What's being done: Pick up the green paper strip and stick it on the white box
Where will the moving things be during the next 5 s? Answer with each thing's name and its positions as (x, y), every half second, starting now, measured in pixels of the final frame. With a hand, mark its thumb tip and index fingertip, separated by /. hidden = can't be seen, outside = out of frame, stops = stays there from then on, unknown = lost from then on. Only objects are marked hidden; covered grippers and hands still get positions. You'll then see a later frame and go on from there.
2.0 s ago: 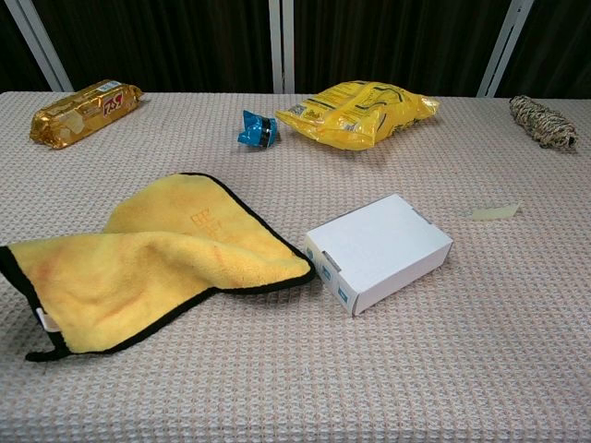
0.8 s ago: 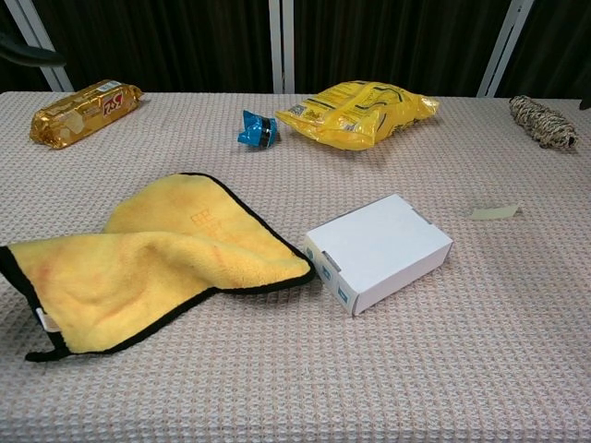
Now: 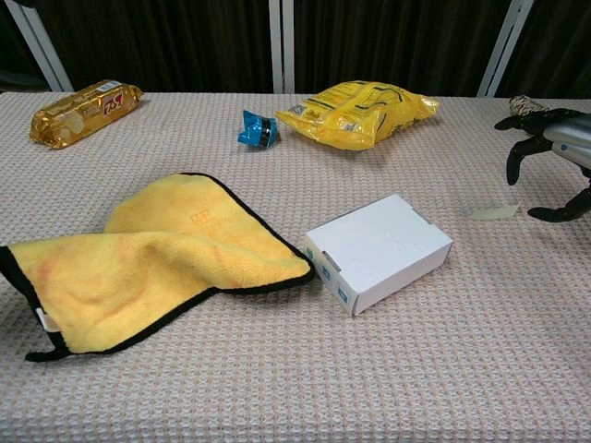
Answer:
green paper strip: (494, 213) (494, 213) (494, 213) (495, 213) (495, 213) (494, 209) (479, 202) (436, 195) (400, 205) (387, 217) (391, 224)
left robot hand: (42, 82)/(31, 4) (43, 90)/(30, 8) (45, 96)/(32, 18) (46, 100)/(34, 23) (48, 104)/(37, 28) (47, 109)/(37, 34) (38, 105)/(29, 28) (14, 91)/(7, 7) outside outside outside
right robot hand: (528, 212)/(512, 183) (510, 217)/(498, 197) (502, 220)/(494, 204) (497, 218)/(492, 205) (495, 218)/(492, 208) (493, 212)/(493, 206) (479, 205)/(478, 199) (438, 197)/(437, 190) (402, 207)/(401, 200) (386, 220)/(385, 213) (390, 231)/(388, 220)

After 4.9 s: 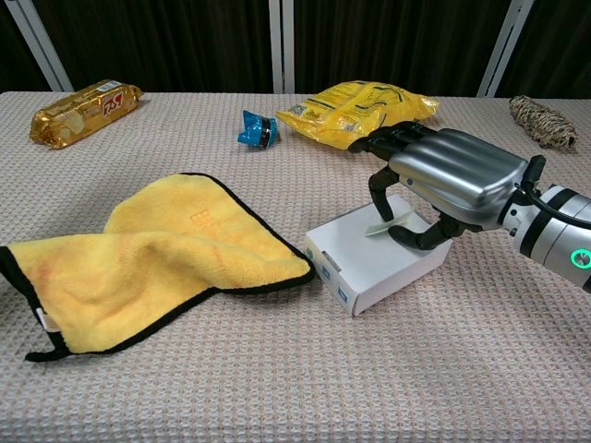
green paper strip: (390, 223) (396, 226) (397, 228) (398, 230) (398, 230) (398, 231) (400, 230) stops
right robot hand: (389, 230)/(389, 220) (393, 234)/(387, 222) (421, 228)/(400, 200) (436, 224)/(407, 189) (436, 216)/(403, 188) (440, 224)/(414, 212) (439, 228)/(416, 220) (439, 228)/(416, 220) (440, 226)/(419, 219) (439, 221)/(417, 214) (435, 222)/(414, 216)

